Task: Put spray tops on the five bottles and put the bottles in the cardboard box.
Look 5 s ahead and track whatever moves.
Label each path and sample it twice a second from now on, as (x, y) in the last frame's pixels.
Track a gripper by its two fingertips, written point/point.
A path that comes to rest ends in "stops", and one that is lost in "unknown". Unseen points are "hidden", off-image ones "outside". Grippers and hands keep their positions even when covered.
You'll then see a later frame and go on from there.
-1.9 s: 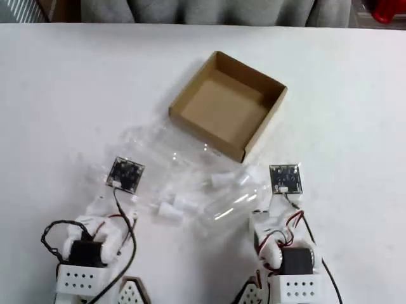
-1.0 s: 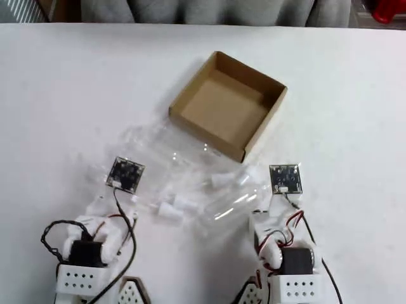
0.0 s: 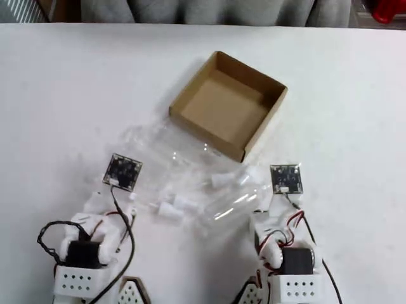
clear plastic bottle: (113, 185) (113, 185) (113, 185) (113, 185) (113, 185) (111, 187) (104, 189) (89, 178) (81, 172) (81, 172) (76, 170)
white spray top: (156, 206) (156, 206) (156, 206) (156, 206) (156, 206) (149, 216) (135, 236) (131, 242) stops
left gripper: (124, 175)/(129, 176) (117, 165)/(123, 166) (86, 158)/(100, 160) (79, 157)/(111, 157) (82, 174)/(129, 168) (86, 187)/(135, 181) (89, 194)/(127, 188) (75, 183)/(110, 174) (69, 180)/(101, 170) (69, 180)/(101, 170) (64, 178)/(96, 165)
right gripper: (277, 185)/(283, 185) (290, 186)/(296, 187) (290, 186)/(296, 187) (290, 186)/(296, 187) (290, 186)/(296, 187) (290, 186)/(296, 187) (290, 186)/(295, 186) (285, 183)/(290, 183) (264, 180)/(270, 177) (221, 194)/(226, 189) (153, 229)/(159, 213)

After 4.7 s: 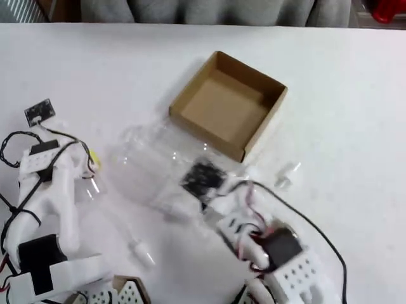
white spray top: (131, 241) (131, 241) (131, 241) hidden hidden hidden hidden (325, 188) (340, 181) stops
clear plastic bottle: (232, 206) (232, 206) (232, 206) (232, 206) (234, 206) (249, 200) (272, 189) (278, 180) (265, 177) (262, 175) (262, 175)
white spray top: (278, 186) (278, 186) (278, 186) (278, 186) (278, 186) (284, 188) (293, 192) (298, 194) stops
right gripper: (196, 184)/(204, 177) (124, 258)/(129, 237) (130, 255)/(136, 243) (140, 248)/(145, 237) (172, 226)/(179, 216) (227, 208)/(237, 203) (288, 200)/(299, 203) (338, 191)/(348, 200) (364, 187)/(374, 198) (373, 191)/(384, 204) (372, 195)/(385, 208)

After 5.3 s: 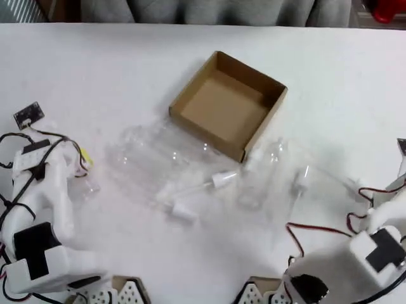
white spray top: (339, 179) (337, 180) (335, 180) (334, 179) (333, 176) (333, 172) (332, 171) (327, 171) (325, 169) (331, 155) (332, 130)
right gripper: (371, 194)/(386, 208) (366, 192)/(382, 205) (361, 190)/(379, 202) (358, 185)/(376, 198) (359, 177)/(375, 193) (359, 168)/(373, 187) (360, 162)/(369, 184) (354, 163)/(359, 182) (349, 160)/(357, 175) (350, 138)/(362, 150) (346, 110)/(360, 118)

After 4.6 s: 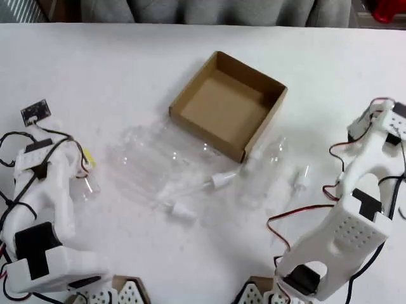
clear plastic bottle: (76, 170) (74, 163) (77, 115) (120, 101) (96, 128) (88, 153) (88, 172) (84, 176) (89, 179) (94, 181) (96, 182)
white spray top: (333, 152) (331, 125) (317, 96) (341, 92) (324, 112) (309, 150) (300, 192) (295, 207) (291, 209) stops
left gripper: (64, 177)/(95, 165) (61, 169)/(93, 158) (60, 120)/(98, 109) (114, 100)/(147, 99) (87, 125)/(122, 123) (76, 152)/(111, 149) (73, 173)/(107, 170) (69, 175)/(103, 176) (69, 174)/(108, 181) (69, 166)/(112, 180) (70, 160)/(116, 174)
right gripper: (350, 133)/(363, 144) (345, 104)/(360, 111) (324, 63)/(343, 67) (334, 68)/(364, 69) (320, 96)/(343, 98) (307, 137)/(325, 140) (300, 179)/(314, 182) (296, 196)/(309, 200) (291, 199)/(305, 203) stops

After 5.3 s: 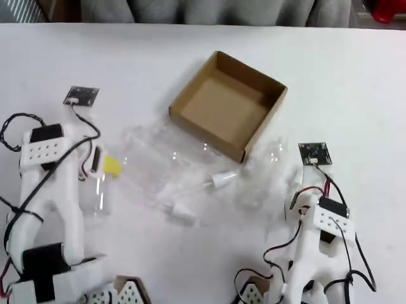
clear plastic bottle: (96, 182) (96, 182) (96, 182) (95, 182) (88, 173) (88, 147) (92, 135) (96, 132) (106, 138) (116, 142) (119, 143)
white spray top: (289, 209) (289, 209) (289, 209) (289, 209) (289, 209) (283, 196) (281, 130) (284, 35) (233, 31) (176, 70) (145, 85)
white spray top: (291, 193) (291, 193) (291, 193) (291, 193) (291, 193) (288, 187) hidden hidden hidden (284, 181) (284, 181)
left gripper: (73, 163)/(122, 171) (74, 166)/(121, 172) (75, 169)/(121, 175) (78, 171)/(121, 179) (75, 162)/(110, 167) (73, 134)/(109, 137) (77, 121)/(116, 123) (79, 118)/(120, 120) (92, 121)/(132, 123) (104, 125)/(142, 128) (108, 126)/(144, 130)
right gripper: (289, 199)/(302, 203) (289, 199)/(302, 203) (289, 199)/(302, 203) (289, 199)/(302, 203) (289, 199)/(302, 203) (284, 184)/(297, 185) (278, 120)/(302, 121) (274, 31)/(314, 33) (221, 23)/(268, 18) (161, 67)/(207, 51) (130, 83)/(170, 63)

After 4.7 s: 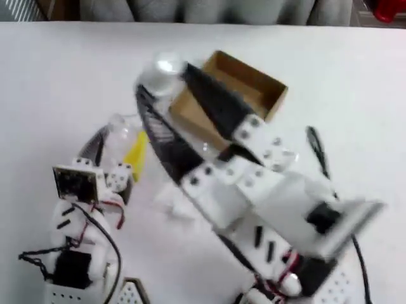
white spray top: (154, 87) (139, 83) (124, 80) (131, 56) (142, 50) (139, 61) (132, 65) (129, 63) (126, 66) (123, 74) (115, 82)
right gripper: (140, 85)/(184, 65) (124, 81)/(161, 61) (108, 76)/(139, 57) (115, 51)/(143, 35) (128, 43)/(155, 29) (124, 52)/(149, 38) (117, 56)/(142, 42) (112, 54)/(137, 39) (108, 58)/(133, 42) (106, 66)/(129, 51) (98, 75)/(119, 60)

